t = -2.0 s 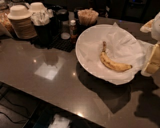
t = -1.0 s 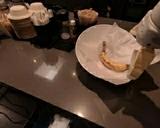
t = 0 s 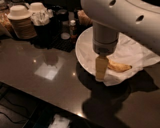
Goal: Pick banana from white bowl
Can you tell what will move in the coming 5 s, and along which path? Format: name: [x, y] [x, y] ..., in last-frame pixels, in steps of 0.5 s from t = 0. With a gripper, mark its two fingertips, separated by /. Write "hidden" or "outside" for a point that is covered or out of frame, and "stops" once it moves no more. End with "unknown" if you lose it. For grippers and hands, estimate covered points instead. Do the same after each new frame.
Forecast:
white paper liner: [117, 56] [117, 55] [116, 53] [118, 53] [118, 53] [119, 53] [119, 55] stops
robot gripper: [100, 80]/[103, 45] [101, 78]/[106, 45] [108, 71]/[116, 46] [112, 71]/[118, 47] [117, 67]/[123, 41] [123, 62]/[129, 34] [126, 58]/[134, 31] [122, 60]/[130, 34] [118, 62]/[126, 37] [115, 63]/[122, 40] [112, 63]/[119, 45]

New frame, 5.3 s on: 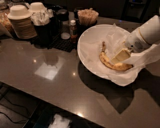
robot gripper: [111, 63]/[116, 48] [111, 69]/[118, 53] [111, 72]/[116, 59] [110, 70]/[115, 59] [110, 66]/[114, 55] [107, 66]/[112, 55] [106, 68]/[112, 56] [107, 69]/[112, 58] [108, 70]/[112, 59] [108, 70]/[112, 61] [109, 69]/[112, 62]

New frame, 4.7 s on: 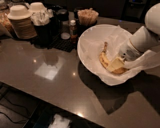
banana: [110, 65] [111, 64] [112, 63] [115, 54] [118, 46] [121, 41] [125, 43] [121, 42] [107, 40] [89, 43] [75, 56]
robot gripper: [108, 70]/[112, 61] [110, 69]/[113, 61] [111, 67]/[114, 60] [117, 60]/[119, 52] [122, 52]/[123, 43] [128, 48]/[128, 38] [135, 52]/[133, 40] [131, 50]/[128, 39] [118, 48]/[115, 36] [101, 50]/[98, 39] [87, 62]/[83, 51]

